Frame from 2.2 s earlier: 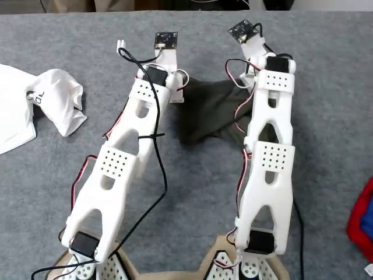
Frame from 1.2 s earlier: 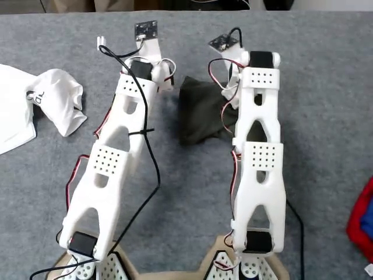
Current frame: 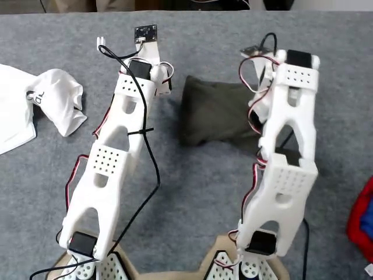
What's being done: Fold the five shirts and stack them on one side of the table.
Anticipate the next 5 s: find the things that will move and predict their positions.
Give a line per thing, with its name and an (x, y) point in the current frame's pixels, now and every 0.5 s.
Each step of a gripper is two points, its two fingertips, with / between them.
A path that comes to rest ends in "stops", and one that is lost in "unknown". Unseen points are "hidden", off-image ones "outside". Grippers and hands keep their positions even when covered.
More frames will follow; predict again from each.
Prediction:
dark green shirt: (227, 116) (226, 118) (225, 119) (225, 119) (226, 120) (226, 121) (225, 121) (224, 120) (221, 120) stops
left gripper: (166, 90)/(171, 89) (165, 91)/(170, 91) (165, 93)/(170, 92) (159, 91)/(164, 90) (154, 90)/(159, 89) (159, 91)/(164, 91) (173, 97)/(178, 97) (187, 103)/(192, 103) (181, 97)/(186, 97) (175, 93)/(180, 95) (171, 93)/(177, 96)
right gripper: (270, 129)/(264, 133) (271, 148)/(265, 151) (271, 145)/(260, 151) (271, 147)/(260, 153) (273, 158)/(264, 163) (277, 161)/(269, 165) (274, 135)/(267, 139) (272, 109)/(265, 114) (272, 102)/(265, 106) (274, 110)/(266, 113) (277, 123)/(266, 127)

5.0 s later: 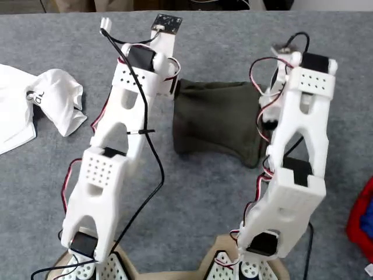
dark green shirt: (220, 120) (220, 120) (220, 120) (220, 120) (221, 118) (222, 117) (241, 113) (244, 112) (230, 112) (212, 112) (221, 109)
left gripper: (171, 93)/(177, 96) (143, 130)/(150, 134) (109, 154)/(118, 155) (103, 157)/(111, 159) (103, 157)/(111, 159) (103, 157)/(111, 159) (103, 157)/(111, 159) (103, 157)/(111, 159) (102, 159)/(110, 160) (101, 160)/(109, 162) (99, 160)/(107, 162)
right gripper: (277, 123)/(266, 127) (281, 143)/(264, 145) (280, 157)/(260, 159) (277, 152)/(255, 151) (272, 146)/(255, 139) (266, 136)/(257, 132) (295, 121)/(289, 118) (294, 114)/(288, 111) (237, 106)/(231, 106) (168, 98)/(163, 100) (247, 103)/(241, 102)

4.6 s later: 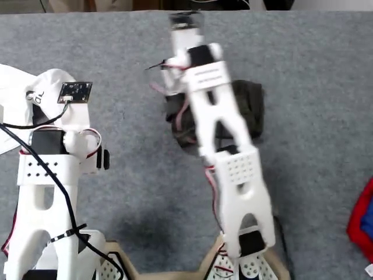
dark green shirt: (215, 113) (222, 108) (222, 108) (222, 108) (222, 108) (221, 108) (222, 107) (263, 123) (329, 152) hidden hidden
right gripper: (178, 95)/(172, 97) (265, 106)/(258, 104) (268, 114)/(256, 111) (263, 119)/(250, 111) (257, 124)/(243, 113) (250, 125)/(240, 116) (251, 121)/(245, 115) outside outside outside outside

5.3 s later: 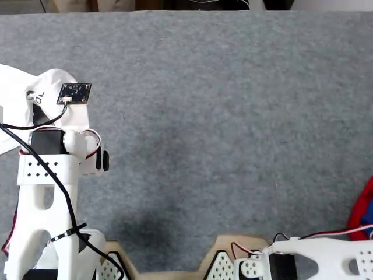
white shirt: (33, 105) (33, 105) (33, 105) (33, 105) (33, 105) (33, 105) (32, 105) (32, 104) (31, 104) (68, 99) (129, 105)
left gripper: (98, 162)/(106, 163) (104, 162)/(111, 163) (106, 162)/(114, 163) (64, 148)/(73, 148) outside outside outside outside outside (92, 108)/(97, 108) (204, 147)/(209, 151)
right gripper: outside outside outside outside outside (263, 94)/(245, 92) (263, 97)/(243, 95) (263, 103)/(241, 102) (263, 109)/(239, 108) (317, 131)/(297, 124) (351, 150)/(333, 140)

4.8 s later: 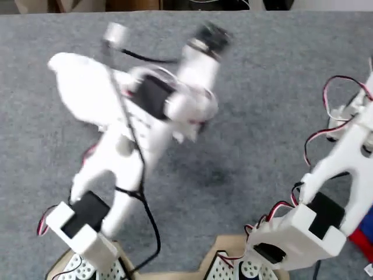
white shirt: (119, 99) (143, 114) (151, 124) (153, 134) (153, 136) (153, 136) (156, 136) (168, 131) (185, 134) (197, 144) (199, 148)
left gripper: (193, 127)/(199, 131) (220, 177)/(224, 181) (219, 185)/(224, 189) (193, 146)/(211, 158) (61, 131)/(73, 125) (7, 151)/(16, 143) (1, 158)/(10, 151) (9, 155)/(19, 149) (55, 135)/(65, 133) (112, 103)/(122, 101) (141, 87)/(152, 84)
right gripper: (349, 148)/(331, 138) (353, 153)/(336, 143) (353, 153)/(336, 143) (342, 139)/(323, 130) (245, 115)/(228, 116) (181, 111)/(166, 116) (167, 115)/(159, 117) (203, 104)/(197, 106) (251, 132)/(246, 134) (272, 177)/(267, 179) (272, 185)/(267, 187)

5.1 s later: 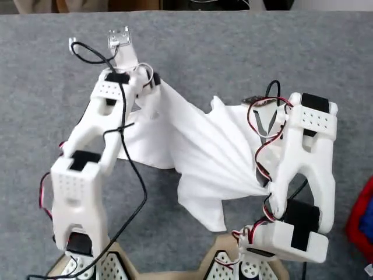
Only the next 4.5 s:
white shirt: (199, 148) (199, 150) (198, 150) (197, 152) (200, 157) (201, 158) (202, 158) (202, 156) (203, 150) (211, 128)
left gripper: (147, 83)/(157, 80) (148, 88)/(154, 88) (141, 87)/(146, 87) (130, 95)/(135, 96) (122, 125)/(127, 126) (120, 132)/(125, 133) (120, 133)/(125, 135) (120, 134)/(125, 135) (121, 129)/(126, 130) (123, 122)/(128, 123)
right gripper: (272, 186)/(268, 189) (272, 186)/(268, 189) (270, 173)/(261, 177) (265, 148)/(250, 154) (250, 123)/(233, 129) (242, 113)/(228, 117) (241, 111)/(231, 114) (244, 109)/(239, 111) (258, 86)/(253, 88) (288, 41)/(282, 41)

